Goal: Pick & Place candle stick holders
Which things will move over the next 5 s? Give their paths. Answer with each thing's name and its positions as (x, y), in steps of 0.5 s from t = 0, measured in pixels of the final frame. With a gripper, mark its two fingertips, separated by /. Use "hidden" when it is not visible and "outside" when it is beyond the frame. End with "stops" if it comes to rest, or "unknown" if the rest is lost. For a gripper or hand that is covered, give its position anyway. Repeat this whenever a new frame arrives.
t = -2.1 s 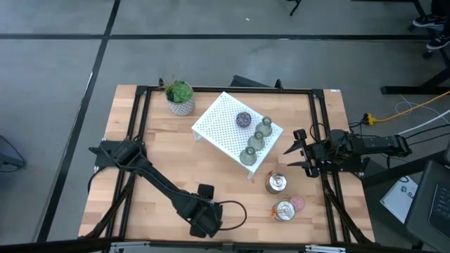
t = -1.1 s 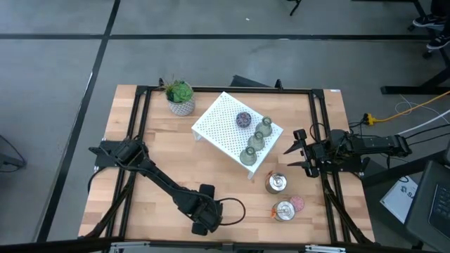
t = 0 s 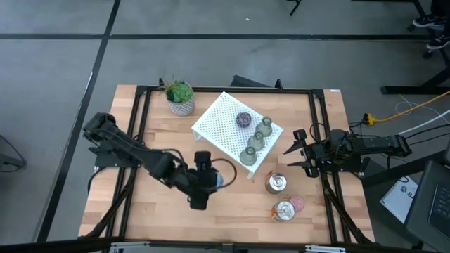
blue round candle tin: (216, 181) (215, 162) (217, 144) (226, 129) (229, 131) (232, 132) (235, 134) stops
robot's left gripper: (218, 173)/(217, 189) (219, 153)/(218, 170) (220, 135)/(220, 151) (229, 121)/(231, 138) (236, 125)/(238, 139) (237, 127)/(239, 140) (236, 128)/(238, 142) (236, 127)/(238, 141) (234, 125)/(236, 141) (221, 128)/(224, 143) (227, 132)/(229, 139)

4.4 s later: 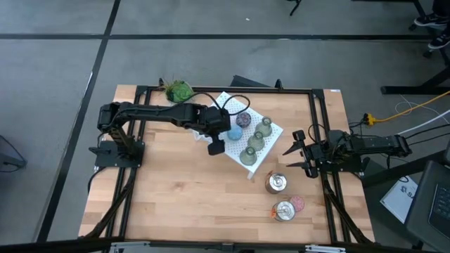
blue round candle tin: (235, 133) (236, 133) (240, 133) (241, 133) (242, 130) (244, 126) stops
robot's left gripper: (221, 127)/(224, 143) (225, 132)/(227, 141) (231, 132)/(231, 135) (234, 144)/(234, 145) (240, 143)/(240, 143) (239, 135)/(239, 135) (228, 141)/(228, 141) (222, 151)/(222, 151) (222, 166)/(222, 166) (222, 180)/(222, 180) (219, 177)/(219, 177)
robot's right gripper: (286, 166)/(283, 156) (286, 166)/(283, 156) (286, 166)/(283, 156) (286, 166)/(283, 156) (286, 166)/(283, 156) (286, 166)/(283, 156) (286, 166)/(283, 156) (286, 166)/(283, 156) (286, 166)/(283, 156) (296, 160)/(291, 150) (290, 171)/(285, 163)

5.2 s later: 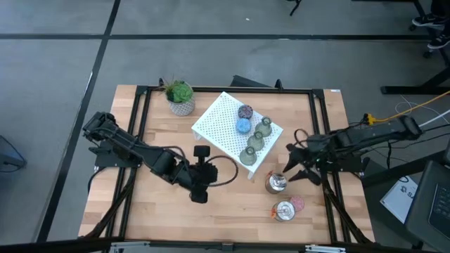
silver-lidded jar with orange ribbon: (276, 183) (276, 183) (276, 183) (271, 185) (261, 188) (257, 189) (253, 189) (252, 189) (252, 188) (252, 188) (248, 188)
robot's left gripper: (217, 172)/(217, 173) (218, 163)/(218, 163) (208, 159)/(208, 159) (204, 163)/(204, 164) (206, 162)/(206, 164) (217, 168)/(216, 175) (238, 181)/(237, 186) (238, 184)/(236, 189) (250, 193)/(246, 200) (252, 195)/(249, 201) (246, 195)/(244, 198)
robot's right gripper: (288, 181)/(284, 173) (288, 185)/(283, 177) (289, 179)/(286, 170) (282, 181)/(279, 172) (271, 190)/(267, 181) (267, 190)/(264, 181) (263, 189)/(262, 180) (266, 194)/(264, 186) (273, 189)/(270, 182) (296, 176)/(288, 168) (303, 172)/(295, 164)

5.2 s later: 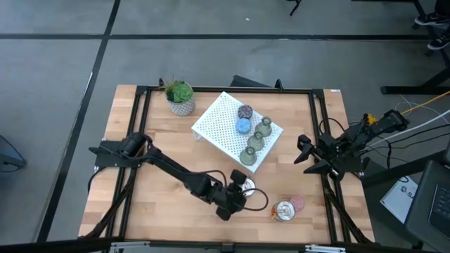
silver-lidded jar with orange ribbon: (245, 188) (228, 183) (211, 180) (200, 180) hidden hidden (157, 185) (148, 185) (141, 185) stops
silver-lidded jar with orange ribbon: (283, 211) (283, 211) (283, 211) (283, 211) (283, 211) (283, 211) (281, 212) (275, 214) (270, 216) (264, 217) (261, 217)
pink patterned candle tin: (296, 203) (296, 203) (296, 203) (296, 203) (296, 203) (296, 203) (294, 204) (291, 206) (288, 207) stops
robot's left gripper: (243, 195)/(243, 196) (221, 202)/(221, 202) (219, 200)/(219, 200) (211, 194)/(211, 194) (199, 184)/(199, 184) (192, 177)/(192, 178) (192, 174)/(192, 176) (192, 175)/(192, 176) stops
robot's right gripper: (303, 172)/(295, 164) (308, 177)/(299, 169) (308, 177)/(299, 169) (307, 181)/(298, 174) (307, 180)/(297, 172) (303, 207)/(294, 200) (306, 214)/(302, 205) (292, 215)/(289, 206) (279, 214)/(275, 205) (274, 212)/(270, 201) (281, 229)/(277, 218)

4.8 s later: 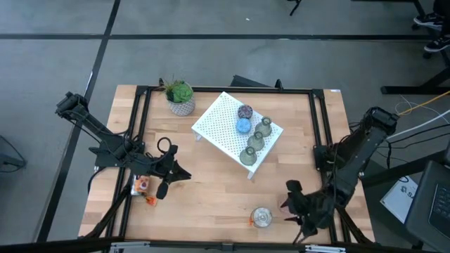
silver-lidded jar with orange ribbon: (261, 217) (261, 217) (245, 218) (238, 218) stops
robot's left gripper: (192, 176)/(191, 178) (191, 178)/(191, 180) (191, 179)/(190, 181) (192, 179)/(191, 181) (215, 193)/(213, 200) (225, 191)/(223, 198) (221, 193)/(220, 200) (220, 194)/(219, 201) (218, 200)/(216, 206) (217, 201)/(214, 208) (219, 207)/(216, 213)
robot's right gripper: (285, 219)/(281, 207) (275, 230)/(273, 219) (255, 222)/(252, 212) (264, 228)/(259, 217) (282, 211)/(278, 200) (283, 199)/(280, 187) (288, 194)/(284, 183) (294, 190)/(289, 179) (292, 185)/(287, 175) (296, 181)/(291, 171) (291, 176)/(286, 166)

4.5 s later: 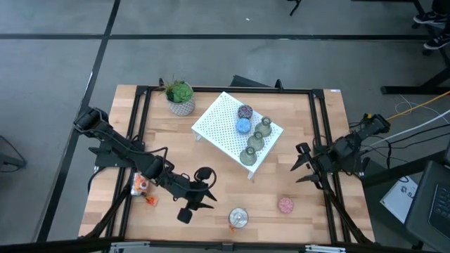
silver-lidded jar with orange ribbon: (238, 218) (239, 218) (239, 217) (239, 217) (227, 212) (214, 207) (202, 202) (191, 196) (179, 190) stops
robot's left gripper: (217, 201)/(214, 208) (219, 207)/(216, 213) (229, 223)/(225, 227) (235, 219)/(230, 222) (232, 217)/(230, 218) (214, 210)/(214, 211) (192, 205)/(192, 205) (183, 201)/(183, 201) (173, 194)/(173, 194) stops

